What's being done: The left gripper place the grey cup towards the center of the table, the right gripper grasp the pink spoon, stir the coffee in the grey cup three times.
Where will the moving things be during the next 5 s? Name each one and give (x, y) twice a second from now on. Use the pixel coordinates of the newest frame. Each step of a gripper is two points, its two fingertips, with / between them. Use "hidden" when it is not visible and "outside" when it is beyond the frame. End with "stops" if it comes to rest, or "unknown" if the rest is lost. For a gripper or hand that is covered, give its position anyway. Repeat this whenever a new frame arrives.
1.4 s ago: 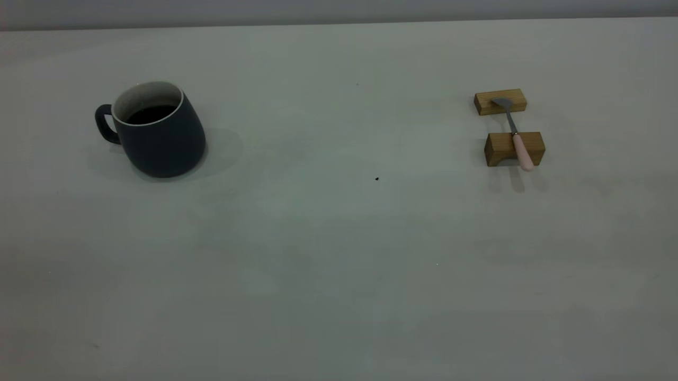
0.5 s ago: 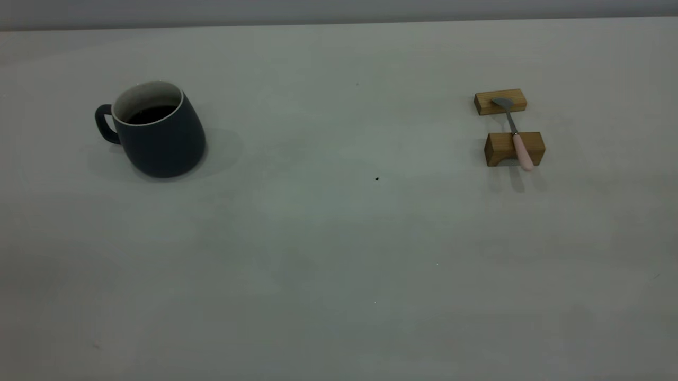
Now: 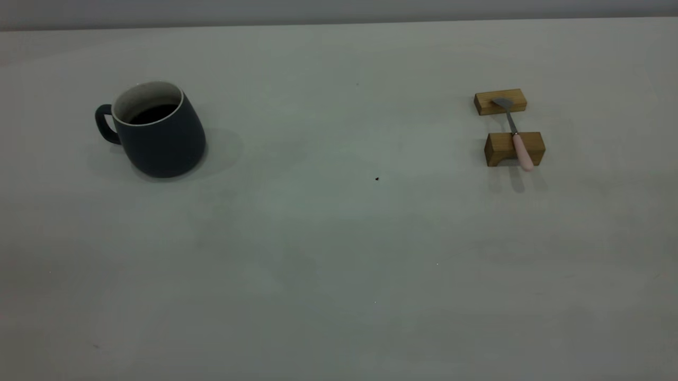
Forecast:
dark grey cup of coffee: (156, 129) (156, 129) (156, 129) (156, 129) (156, 129) (164, 129) (179, 129) (230, 136) (292, 146) (301, 146) (303, 146)
robot's left gripper: outside outside outside (54, 41)/(54, 76) (99, 78)/(87, 113) (115, 94)/(105, 120) (118, 101)/(113, 113) (189, 108)/(184, 120) (246, 115)/(241, 129) (257, 116)/(253, 130) (258, 86)/(250, 125)

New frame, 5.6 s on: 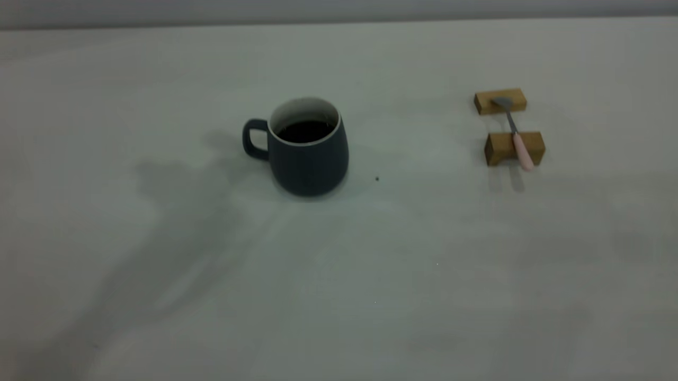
robot's right gripper: outside outside outside outside outside outside outside outside (643, 72)/outside (540, 143)/(593, 136) (511, 155)/(557, 147)

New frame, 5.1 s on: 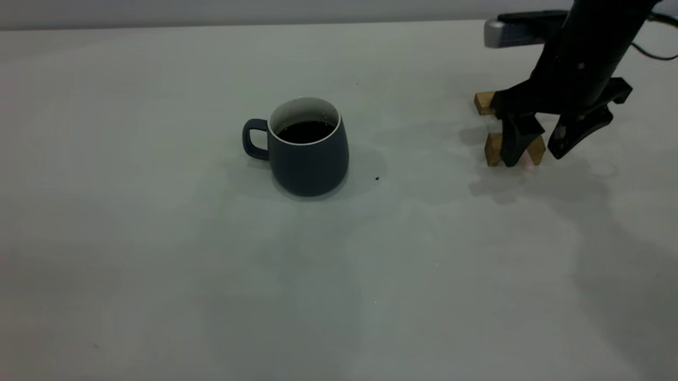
pink-handled spoon: (515, 134) (513, 126) (505, 86) (385, 21) (311, 28) (285, 67) (291, 93) (304, 104) stops
robot's right gripper: (509, 158)/(554, 149) (513, 166)/(543, 160) (516, 115)/(525, 114) outside/(356, 10) outside/(272, 3) (248, 31)/(252, 42) (271, 54)/(271, 64) (303, 70)/(302, 78) (275, 68)/(274, 76) (298, 85)/(299, 94) (277, 65)/(277, 74)

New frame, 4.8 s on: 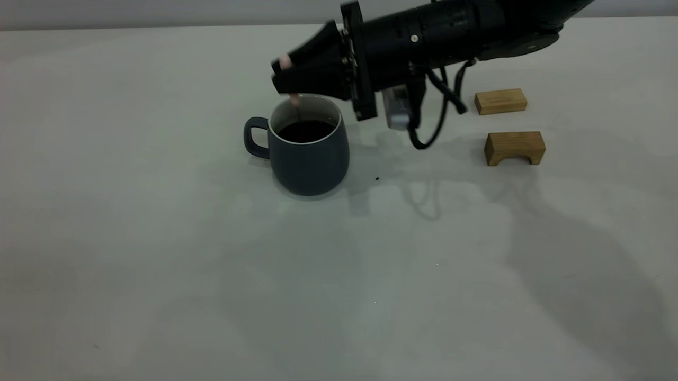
pink-handled spoon: (298, 107) (321, 113) (295, 106) (319, 121) (315, 136) (301, 137) (287, 134) stops
robot's right gripper: (281, 74)/(281, 83) (304, 79)/(304, 88) (276, 68)/(276, 78) (308, 90)/(311, 102) (302, 76)/(318, 126) outside/(345, 15) outside outside outside outside outside

